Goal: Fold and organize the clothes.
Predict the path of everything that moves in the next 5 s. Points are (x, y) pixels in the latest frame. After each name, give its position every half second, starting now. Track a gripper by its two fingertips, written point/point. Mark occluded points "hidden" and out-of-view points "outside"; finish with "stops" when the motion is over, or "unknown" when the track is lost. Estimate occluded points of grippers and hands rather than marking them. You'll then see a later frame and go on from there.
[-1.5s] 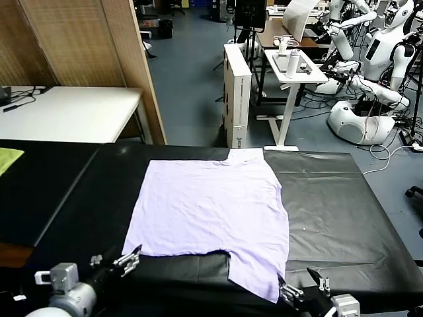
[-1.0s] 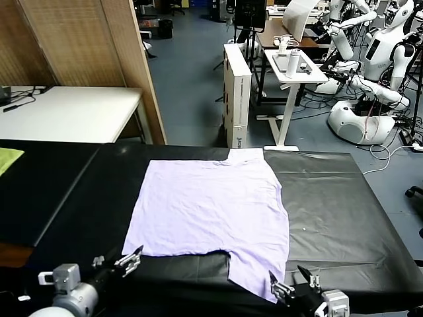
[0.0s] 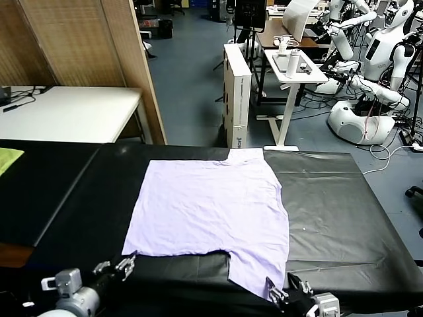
lavender T-shirt: (215, 213) (216, 215) (217, 217) (218, 217) (216, 206) (215, 198) (215, 198) (215, 198) (215, 198) (215, 199) (215, 205)
robot's left gripper: (123, 253)/(140, 250) (129, 252)/(133, 251) (127, 257)/(130, 257) (132, 234)/(135, 234) (133, 210)/(136, 210) (138, 204)/(140, 204) (137, 207)/(141, 206) (125, 214)/(149, 210) (127, 224)/(151, 219) (133, 223)/(144, 221) (136, 227)/(138, 227)
robot's right gripper: (285, 270)/(269, 273) (278, 272)/(276, 272) (285, 278)/(283, 278) (284, 243)/(282, 244) (284, 209)/(282, 209) (278, 200)/(276, 200) (283, 203)/(271, 205) (299, 215)/(273, 221) (294, 226)/(274, 231) (287, 230)/(278, 232) (290, 243)/(287, 244)

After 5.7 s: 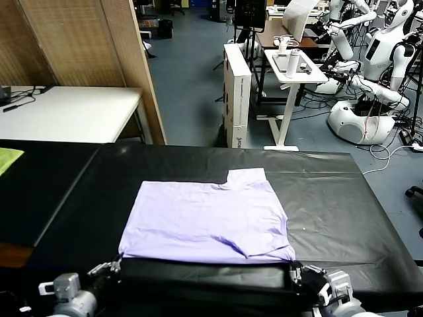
robot's left gripper: (124, 253)/(127, 252) (100, 254)/(128, 249) (109, 213)/(134, 209) (125, 190)/(147, 187) (136, 179)/(157, 176) (136, 181)/(156, 178) (141, 185)/(156, 183) (146, 185)/(152, 184) (148, 184)/(151, 184) (148, 181)/(151, 181) (142, 182)/(146, 182)
robot's right gripper: (291, 256)/(285, 257) (307, 243)/(277, 250) (300, 193)/(275, 197) (290, 172)/(267, 175) (284, 171)/(262, 173) (279, 174)/(258, 176) (275, 177)/(258, 179) (269, 178)/(260, 178) (264, 178)/(262, 178) (268, 175)/(266, 175) (270, 172)/(268, 173)

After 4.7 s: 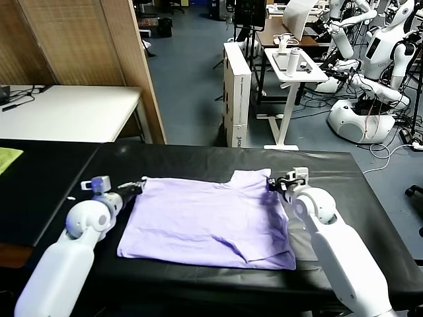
lavender T-shirt: (210, 222) (209, 222) (208, 227) (207, 234) (206, 237) stops
robot's left gripper: (146, 179)/(149, 179) (139, 183)/(143, 183) (134, 191)/(137, 191) (132, 204)/(135, 203) (128, 213)/(132, 213) (125, 223)/(128, 223) (118, 230)/(128, 228) (94, 232)/(120, 225) (108, 214)/(132, 208) (117, 218)/(140, 213) (132, 219)/(138, 217)
robot's right gripper: (269, 174)/(267, 175) (272, 172)/(270, 173) (274, 185)/(272, 185) (274, 204)/(272, 205) (273, 218)/(271, 218) (275, 226)/(273, 227) (280, 228)/(271, 231) (296, 215)/(271, 220) (294, 205)/(270, 208) (289, 210)/(268, 213) (283, 212)/(271, 214)

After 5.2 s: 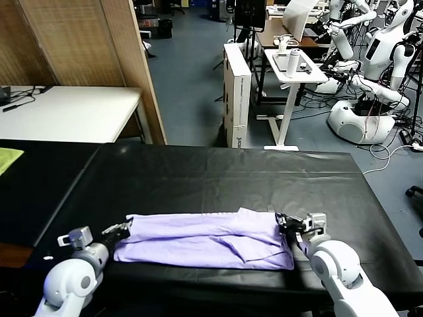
lavender T-shirt: (206, 240) (207, 235) (209, 230) (211, 225) (211, 225) (211, 225) (211, 225) (212, 225) (210, 225) (194, 224) (179, 223)
robot's left gripper: (134, 217)/(136, 216) (139, 206)/(141, 206) (136, 198)/(145, 196) (127, 215)/(147, 209) (131, 215)/(146, 205) (130, 219)/(145, 209) (132, 220)/(147, 210) (135, 222)/(148, 213) (141, 220)/(146, 217) (134, 217)/(136, 216) (82, 214)/(86, 214)
robot's right gripper: (277, 213)/(275, 214) (282, 204)/(280, 204) (289, 197)/(274, 198) (304, 197)/(279, 200) (306, 208)/(280, 211) (305, 210)/(279, 213) (305, 210)/(279, 213) (303, 211)/(277, 214) (301, 211)/(276, 215) stops

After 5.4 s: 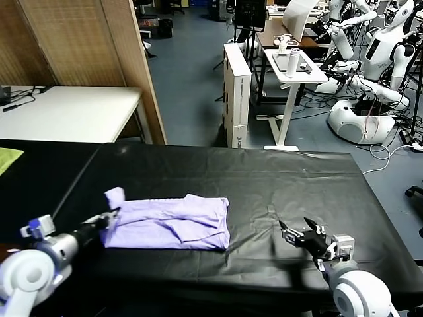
lavender T-shirt: (167, 223) (177, 222) (187, 222) (188, 222) (190, 222) (191, 223) stops
robot's left gripper: (114, 209)/(117, 208) (165, 206)/(167, 205) (194, 207)/(196, 206) (208, 207)/(211, 206) (216, 212)/(219, 211) (215, 214)/(217, 213) (202, 209)/(221, 202) (154, 198)/(176, 194) (143, 194)/(165, 189) (148, 200)/(169, 196) (149, 197)/(172, 196)
robot's right gripper: (304, 216)/(279, 218) (308, 220)/(283, 222) (308, 221)/(282, 223) (306, 222)/(281, 223) (305, 222)/(279, 223) (304, 222)/(278, 224) (291, 212)/(266, 217) (246, 195)/(222, 204) (235, 198)/(212, 208) (244, 198)/(220, 207) (248, 197)/(225, 205)

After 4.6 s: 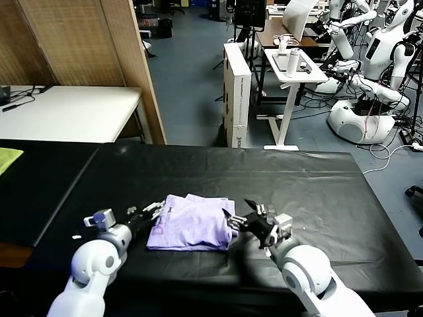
lavender T-shirt: (193, 224) (193, 224) (193, 224) (193, 224) (193, 224) (193, 224) (193, 224) (193, 224) (175, 220) (139, 212) (111, 206)
robot's left gripper: (148, 200)/(169, 196) (149, 195)/(171, 195) (144, 192)/(169, 194) (148, 202)/(169, 198) (150, 209)/(168, 202) (150, 215)/(167, 207) (154, 219)/(169, 209) (160, 218)/(168, 212) (155, 210)/(157, 209) (106, 199)/(108, 198) (66, 180)/(70, 180)
robot's right gripper: (245, 198)/(221, 206) (249, 197)/(226, 205) (253, 196)/(230, 204) (264, 201)/(240, 207) (265, 206)/(241, 212) (264, 206)/(240, 213) (263, 207)/(239, 213) (262, 207)/(238, 213) (263, 207)/(239, 213) (262, 207)/(238, 213) (261, 211)/(238, 216)

